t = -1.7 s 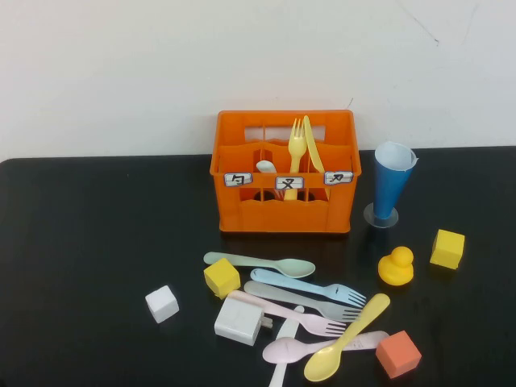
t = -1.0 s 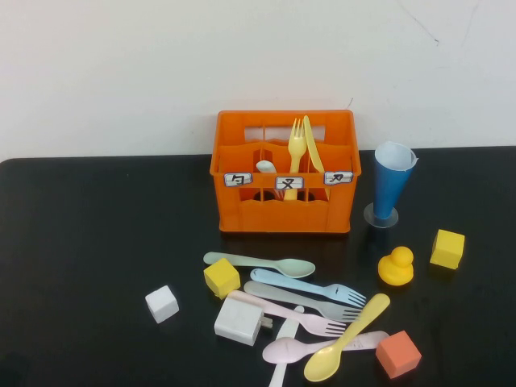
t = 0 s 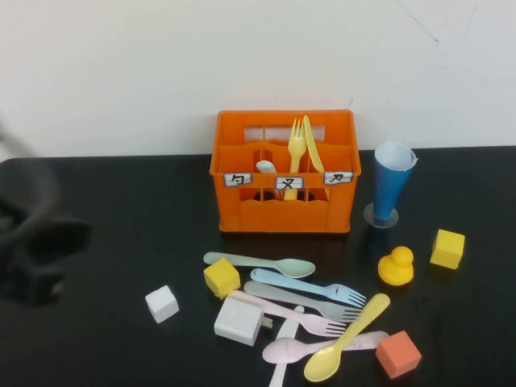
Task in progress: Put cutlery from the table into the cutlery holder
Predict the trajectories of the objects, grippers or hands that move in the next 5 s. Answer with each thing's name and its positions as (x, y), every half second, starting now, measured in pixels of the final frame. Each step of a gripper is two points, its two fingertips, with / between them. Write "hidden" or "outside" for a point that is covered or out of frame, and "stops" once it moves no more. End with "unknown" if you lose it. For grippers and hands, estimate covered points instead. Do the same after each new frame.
white plastic knife: (283, 356) (283, 356) (283, 356) (283, 356) (280, 359) (260, 372) (292, 296) (271, 199) (262, 120) (301, 115) (340, 110)
yellow plastic spoon: (344, 340) (344, 340) (344, 340) (344, 340) (347, 339) (363, 347) stops
pink plastic spoon: (322, 347) (322, 347) (322, 347) (322, 347) (325, 347) (343, 371) stops
robot's left gripper: (90, 228)/(90, 228) (217, 337)/(217, 337) (270, 384)/outside (268, 381)/outside outside outside (264, 341)/(272, 347) (283, 207)/(290, 210) (237, 114)/(245, 116) (286, 87)/(293, 90) (337, 121)/(344, 123)

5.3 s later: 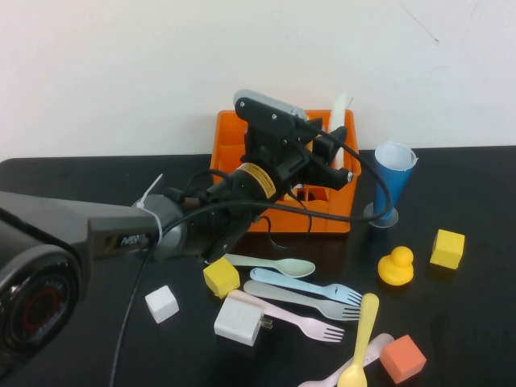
yellow plastic spoon: (360, 348) (360, 348) (360, 348) (360, 348) (362, 350) (351, 344) (344, 336) (315, 204) (257, 144) (194, 340) (171, 361)
pink plastic spoon: (343, 371) (343, 371) (343, 371) (343, 371) (342, 370) (332, 364) (329, 357) stops
grey plastic fork: (302, 301) (302, 301) (302, 301) (302, 301) (301, 299) (302, 337) (304, 328) stops
yellow cube: (222, 277) (222, 277) hidden (222, 277) hidden hidden hidden (220, 276) (216, 279) (193, 294) (172, 305)
white cube: (162, 304) (162, 304) (162, 304) (162, 304) hidden hidden hidden (162, 304) (162, 304) (162, 304) (112, 321)
robot's left gripper: (324, 128)/(344, 133) (323, 140)/(333, 144) (277, 323)/(278, 323) (344, 337)/(374, 356) (360, 330)/(387, 345) (363, 341)/(378, 349) (366, 330)/(376, 336) (342, 200)/(353, 205) (259, 65)/(261, 66) (264, 97)/(264, 97) (244, 209)/(244, 209)

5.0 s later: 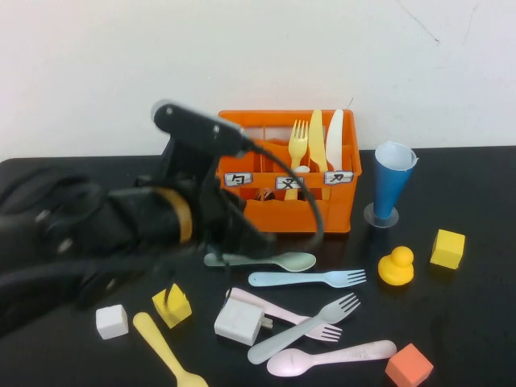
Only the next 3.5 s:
robot's left gripper: (244, 209)/(244, 209) (199, 218)/(199, 218) (124, 250)/(124, 250) (32, 307)/(32, 307) outside outside stops

